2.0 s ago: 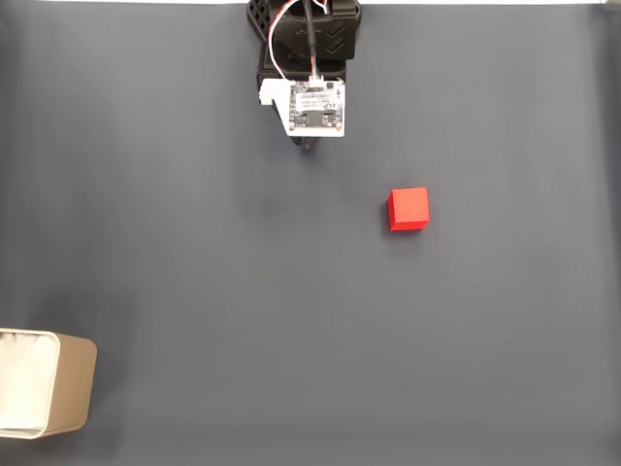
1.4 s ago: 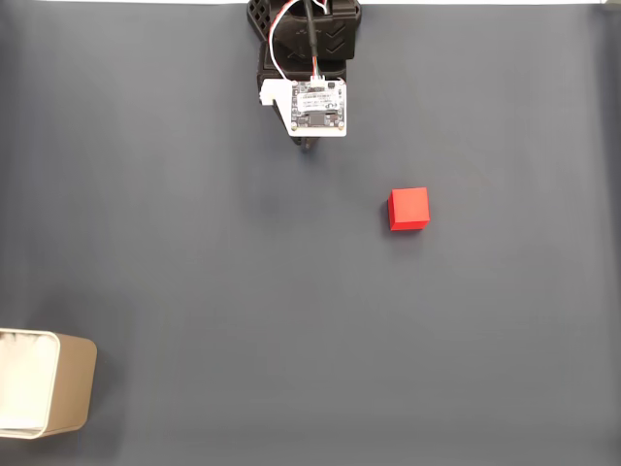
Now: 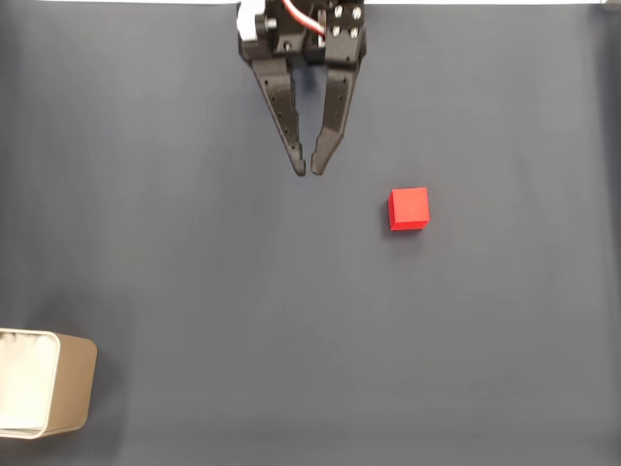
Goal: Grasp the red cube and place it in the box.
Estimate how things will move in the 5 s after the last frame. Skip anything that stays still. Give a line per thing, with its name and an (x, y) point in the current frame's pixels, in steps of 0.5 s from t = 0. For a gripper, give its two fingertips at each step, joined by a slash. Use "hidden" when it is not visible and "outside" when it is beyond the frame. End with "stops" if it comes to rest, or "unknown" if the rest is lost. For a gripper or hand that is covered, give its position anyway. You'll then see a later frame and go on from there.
black robot gripper: (301, 174)/(317, 173) (328, 150)/(343, 151) (364, 142)/(377, 142) (388, 145)/(401, 144) (392, 159)/(424, 149) (393, 172)/(446, 147) (394, 183)/(454, 148) (395, 193)/(454, 157) (396, 204)/(454, 169) (394, 207)/(451, 175) (392, 212)/(449, 181)

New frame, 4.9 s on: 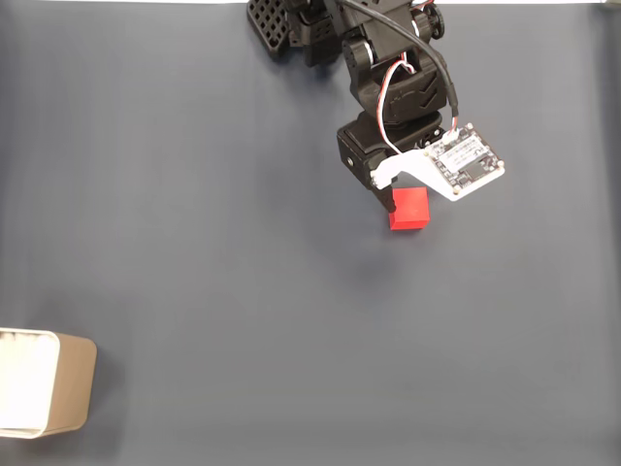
red cube: (408, 209) (410, 210) (413, 210) (423, 208) (430, 206) (432, 206) (433, 206) (432, 207) (437, 209) (428, 222) (403, 243)
black robot gripper: (392, 211)/(449, 180) (393, 216)/(448, 184) (396, 219)/(451, 187) (408, 217)/(461, 183) (416, 216)/(468, 179) (416, 217)/(467, 181) (416, 218)/(456, 190) (416, 218)/(449, 195) (420, 220)/(454, 197) (408, 231)/(446, 212) (380, 250)/(426, 238)

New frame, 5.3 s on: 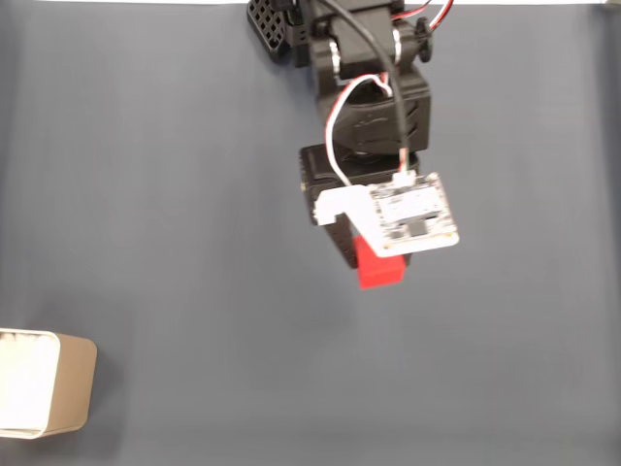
red cube: (378, 261) (305, 300) (227, 342) (159, 365) (97, 373) (50, 373) (20, 377) (6, 382) (0, 384) (0, 381) (6, 378)
black robot gripper: (354, 267)/(406, 262) (278, 300)/(334, 308) (198, 338)/(258, 356) (128, 359)/(190, 384) (67, 365)/(128, 397) (22, 363)/(81, 399) (3, 366)/(49, 403) (0, 371)/(26, 410) (0, 372)/(12, 412) (0, 369)/(7, 410) (0, 366)/(22, 410)

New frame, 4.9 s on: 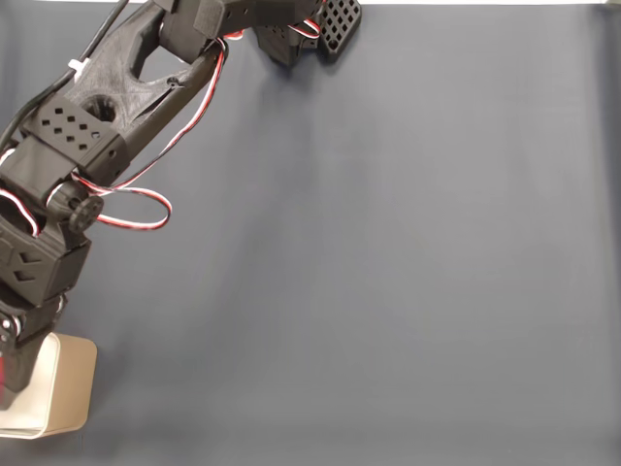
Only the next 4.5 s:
red cube: (0, 379) (29, 374) stops
black robot gripper: (0, 367)/(4, 408) (0, 363)/(95, 421) (0, 363)/(92, 423) (0, 363)/(64, 427) (68, 330)/(112, 380) (182, 274)/(210, 300) (296, 218)/(309, 220) (296, 162)/(306, 165) (299, 144)/(308, 148) (299, 144)/(308, 148)

